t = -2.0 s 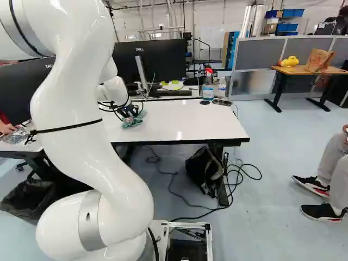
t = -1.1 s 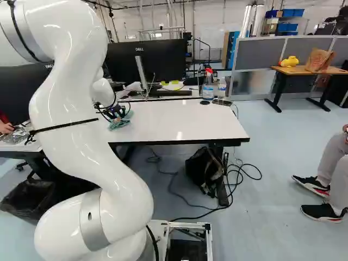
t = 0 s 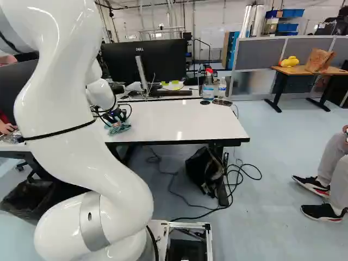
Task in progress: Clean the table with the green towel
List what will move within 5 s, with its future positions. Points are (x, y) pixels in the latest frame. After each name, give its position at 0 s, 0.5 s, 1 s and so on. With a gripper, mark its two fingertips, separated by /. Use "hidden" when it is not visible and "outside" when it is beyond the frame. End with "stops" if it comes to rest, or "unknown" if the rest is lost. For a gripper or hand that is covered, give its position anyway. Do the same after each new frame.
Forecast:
green towel: (117, 127) (127, 125) (133, 122) (133, 120) (128, 120) (123, 122) (121, 127) (127, 127) (135, 125) (141, 122) (144, 118)
robot's right gripper: (123, 126)/(127, 125) (132, 124)/(135, 123) (139, 121)/(142, 120) (138, 118)/(141, 117) (131, 119)/(134, 118) (125, 122)/(128, 121) (125, 126)/(128, 125) (131, 126)/(135, 126) (140, 124)/(143, 123) (146, 120)/(149, 120) (148, 117)/(151, 116)

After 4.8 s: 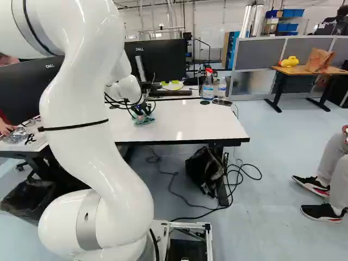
green towel: (144, 120) (144, 116) (141, 113) (137, 112) (131, 113) (127, 116) (129, 116) (133, 115) (139, 115) (146, 116) (151, 116)
robot's right gripper: (147, 118)/(151, 118) (147, 115)/(150, 114) (144, 112)/(147, 111) (139, 111)/(142, 111) (132, 112)/(135, 112) (129, 115)/(132, 115) (132, 116)/(135, 116) (136, 113)/(139, 113) (142, 114)/(145, 113) (149, 115)/(152, 114) (155, 116)/(159, 116)

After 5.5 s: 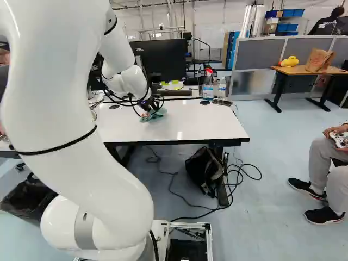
green towel: (153, 115) (148, 108) (141, 102) (134, 100) (126, 101) (121, 104) (117, 108) (116, 111) (116, 114) (116, 117) (115, 119)
robot's right gripper: (155, 114)/(159, 113) (150, 106)/(153, 106) (142, 100)/(146, 99) (136, 98)/(139, 98) (129, 98)/(132, 97) (124, 101)/(127, 101) (119, 106)/(122, 106) (118, 111)/(122, 110) (119, 113)/(122, 112) (120, 118)/(123, 117) (119, 120)/(122, 119)

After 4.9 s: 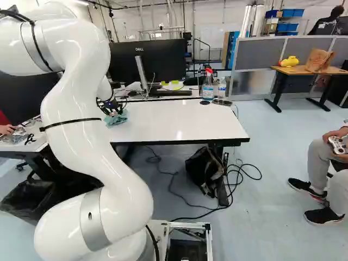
green towel: (116, 119) (115, 122) (119, 122) (127, 121) (133, 119) (136, 115) (131, 115) (127, 115) (123, 116) (119, 120) (120, 123)
robot's right gripper: (120, 120)/(123, 119) (118, 123)/(122, 122) (125, 123)/(128, 122) (132, 122)/(136, 121) (139, 119)/(143, 119) (141, 116)/(144, 115) (138, 113)/(141, 113) (131, 115)/(134, 114) (125, 118)/(128, 117) (123, 121)/(126, 121) (125, 124)/(128, 123)

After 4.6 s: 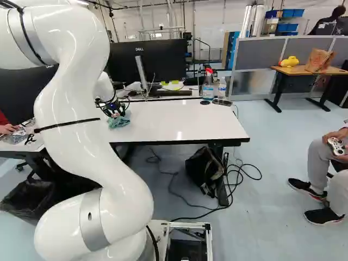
green towel: (119, 121) (120, 123) (128, 121) (134, 118) (136, 116) (140, 113) (145, 114) (150, 115) (150, 114) (152, 112) (159, 110)
robot's right gripper: (123, 122)/(126, 121) (126, 124)/(130, 123) (134, 122)/(137, 122) (139, 119)/(142, 118) (140, 116)/(143, 116) (143, 113)/(147, 113) (148, 113)/(152, 113) (153, 115)/(157, 115) (153, 115)/(157, 115) (154, 111)/(158, 111) (162, 109)/(166, 109)

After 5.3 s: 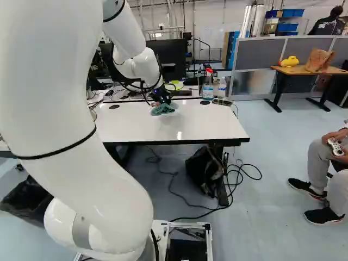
green towel: (164, 109) (172, 106) (179, 103) (183, 101) (185, 101) (185, 111) stops
robot's right gripper: (167, 108)/(171, 108) (175, 106)/(179, 106) (182, 103)/(185, 103) (186, 100)/(189, 100) (187, 98)/(191, 99) (181, 97)/(197, 98) (177, 97)/(196, 97) (170, 98)/(189, 99) (163, 101)/(182, 101) (158, 104)/(178, 104) (153, 107)/(174, 107)

